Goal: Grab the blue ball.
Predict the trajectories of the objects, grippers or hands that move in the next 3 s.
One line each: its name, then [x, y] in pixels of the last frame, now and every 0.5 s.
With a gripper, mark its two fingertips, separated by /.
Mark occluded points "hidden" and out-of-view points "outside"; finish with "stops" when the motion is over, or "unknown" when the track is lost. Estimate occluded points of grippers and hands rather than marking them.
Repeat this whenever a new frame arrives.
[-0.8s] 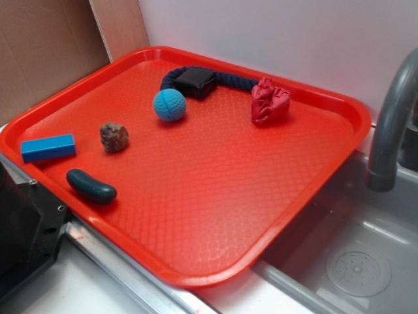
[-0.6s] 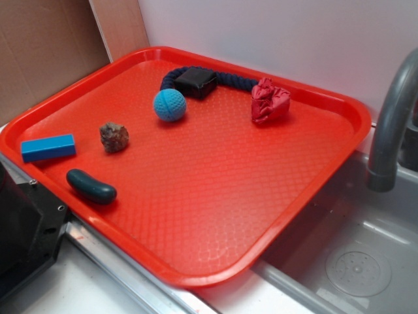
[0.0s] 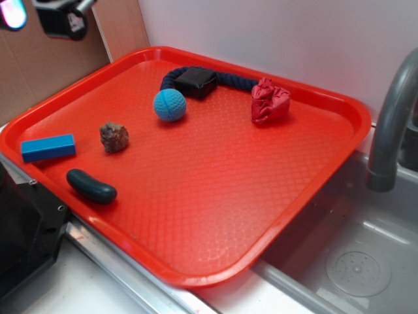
blue ball: [170, 105] [170, 105] [170, 105] [170, 105] [171, 108] [138, 85] [83, 44]
robot gripper: [10, 29]/[56, 37] [3, 28]/[54, 30] [64, 51]/[117, 50] [129, 83]/[181, 90] [152, 102]/[190, 112] [121, 81]/[150, 91] [60, 37]/[86, 46]

